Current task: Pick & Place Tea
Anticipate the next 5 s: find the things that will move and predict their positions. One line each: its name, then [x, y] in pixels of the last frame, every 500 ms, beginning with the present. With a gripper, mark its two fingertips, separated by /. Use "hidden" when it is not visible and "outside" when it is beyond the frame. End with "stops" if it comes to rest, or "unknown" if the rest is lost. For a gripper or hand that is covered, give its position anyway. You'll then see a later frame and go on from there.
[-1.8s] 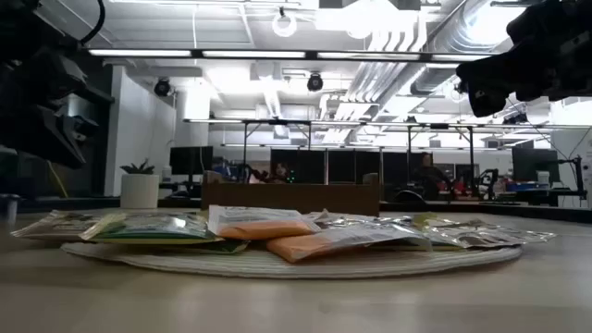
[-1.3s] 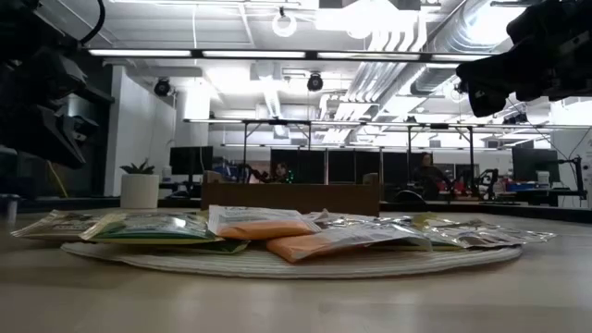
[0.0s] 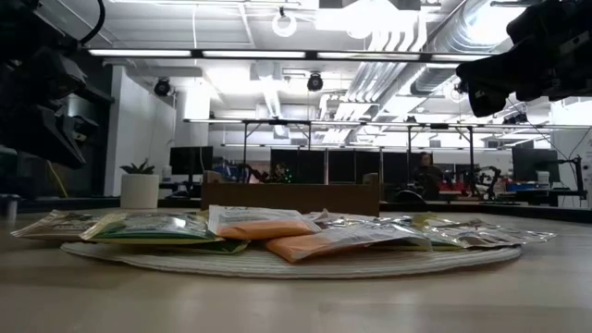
robot's left gripper: [72, 153]/[72, 153] [120, 116]/[120, 116] [148, 18]/[148, 18] outside [208, 4]/[202, 0] [178, 28]/[163, 7] [89, 106]/[67, 84] [44, 175]/[32, 159] [63, 170]/[54, 154] [46, 177]/[34, 161] [39, 202]/[26, 187]

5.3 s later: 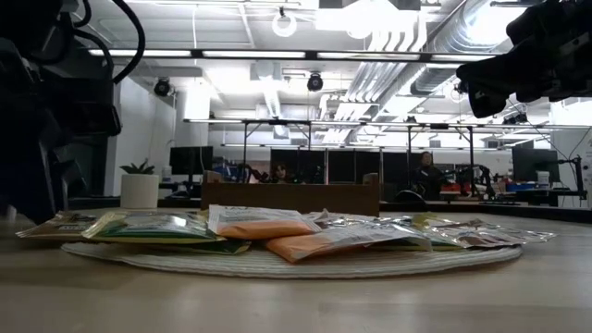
brown tea packet: [72, 227] [77, 222] [79, 221] [98, 207] [134, 162] [150, 106] [198, 97] [249, 135] [243, 158] [244, 169] [245, 179]
green tea packet: [154, 228] [162, 228] [163, 224] [171, 217] [184, 219] [181, 243] stops
second orange and white tea packet: [346, 241] [347, 241] [348, 241] [353, 241] [359, 241] stops
dark green tea packet: [198, 242] [204, 242] [206, 242] [210, 239] [218, 235] [225, 234] stops
third orange and white tea packet: hidden [139, 216] [141, 209] [149, 192] [162, 178] [176, 192] hidden hidden hidden hidden hidden
robot's left gripper: [48, 213]/[35, 197] [58, 199]/[46, 179] [59, 190]/[46, 168] [60, 180]/[59, 179] [104, 119]/[104, 119] [124, 66]/[124, 66] [180, 70]/[180, 70] [233, 110]/[233, 110] [229, 132]/[229, 132] [229, 137]/[229, 137] [233, 154]/[233, 154]

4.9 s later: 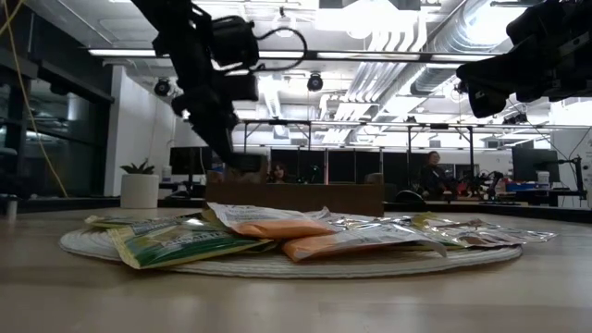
robot's left gripper: [231, 152]/[231, 152] [228, 157]/[227, 156] [230, 145]/[225, 142] [243, 94]/[237, 89] [219, 84]/[212, 76] [215, 80]/[207, 62] [186, 95]/[174, 81] [147, 83]/[128, 71] [106, 73]/[80, 59] [104, 70]/[78, 56] [104, 69]/[78, 53]
robot's right gripper: [458, 72]/[457, 73] [458, 72]/[457, 73] [458, 72]/[457, 73] [453, 73]/[452, 74] [449, 59]/[448, 60] [445, 28]/[445, 30] [450, 62]/[450, 64] [512, 124]/[513, 126] [542, 172]/[549, 182] [553, 211]/[578, 245] [526, 218]/[550, 254]

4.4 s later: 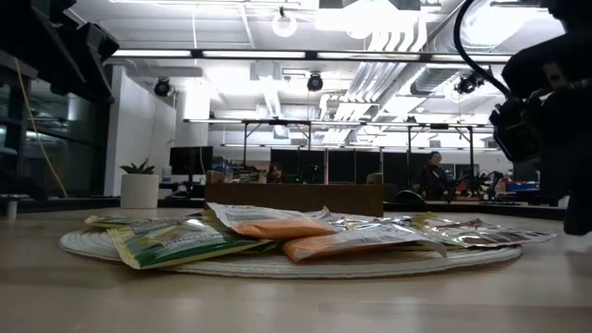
shiny brown tea packet: [487, 234] [487, 234] [487, 234] [487, 234] [487, 231] [479, 219] [458, 164] [416, 66] [356, 38] [282, 31] [267, 26]
robot's left gripper: [104, 71]/[78, 56] [104, 69]/[78, 53] [104, 69]/[78, 53] [104, 69]/[78, 53] [104, 69]/[78, 53] [102, 69]/[76, 53] [98, 68]/[71, 50] [124, 23]/outside outside outside outside
robot's right gripper: [556, 205]/[581, 237] [530, 218]/[555, 254] [508, 214]/[531, 248] [507, 215]/[526, 243] [517, 226]/[522, 234] [518, 220]/[518, 220] [499, 148]/[499, 148] [438, 45]/[438, 45] [375, 22]/[375, 22] [301, 15]/[301, 16] [288, 8]/[288, 8]

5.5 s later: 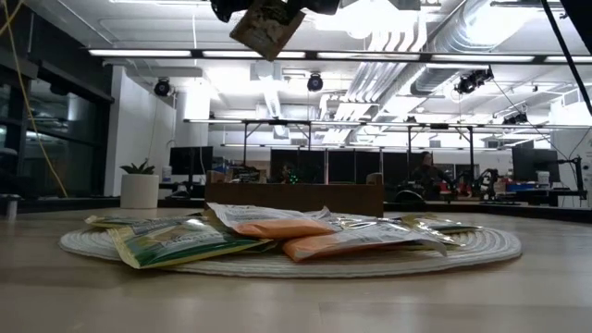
shiny brown tea packet: [267, 29] [267, 28] [265, 29] [248, 26] [225, 53] [233, 114] [241, 149] [245, 175] [243, 185] stops
robot's left gripper: outside outside outside outside [216, 16]/[216, 16] [234, 81]/[234, 81] [247, 116]/[247, 116] [247, 140]/[247, 140] [250, 137]/[252, 131] [258, 54]/[256, 41] [208, 34]/[208, 33]
robot's right gripper: [288, 9]/[288, 9] [287, 9]/[287, 9] [285, 4]/[286, 8] outside/[333, 12] outside/[363, 1] [376, 3]/[379, 25] [378, 10]/[380, 32] [378, 9]/[380, 31] [378, 9]/[380, 31] [380, 5]/[381, 28] outside/[362, 17]

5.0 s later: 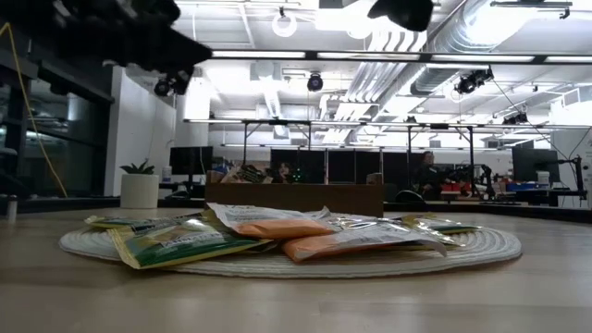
green tea packet: [181, 243] [181, 243] [181, 243] [181, 243] [181, 243] [181, 243] [181, 243] [179, 244] [170, 245] [154, 244] [137, 245]
orange and white tea packet: [271, 223] [271, 223] [271, 223] [271, 223] [271, 223] [271, 223] [271, 223] [270, 223] [265, 225] [257, 213] [254, 170]
second orange and white tea packet: [361, 241] [361, 241] [361, 241] [361, 241] [361, 241] [361, 241] [361, 241] [360, 242] [358, 242] [351, 242] [342, 241]
dark green tea packet: [225, 234] [225, 234] [225, 234] [225, 234] [225, 234] [225, 234] [225, 234] [224, 234] [220, 236] [213, 229] [212, 197]
round woven placemat: [291, 248] [291, 248] [291, 248] [291, 248] [291, 248] [291, 248] [291, 248] [291, 248] [288, 249] [283, 249] [278, 249]
robot's left gripper: [208, 34]/[208, 33] [154, 51]/[154, 51] [136, 64]/[136, 64] [153, 62]/[153, 62] [154, 62]/[154, 62] [154, 63]/[154, 63] [153, 64]/[153, 64] [154, 62]/[154, 62] [153, 61]/[153, 61] stops
robot's right gripper: outside/[362, 17] [323, 36]/[323, 72] [303, 113]/[318, 155] [281, 143]/[303, 178] [287, 158]/[311, 189] [287, 193]/[315, 225] [278, 187]/[306, 220] [277, 189]/[304, 219] [263, 218]/[287, 247] [266, 214]/[269, 218] [263, 151]/[263, 151]

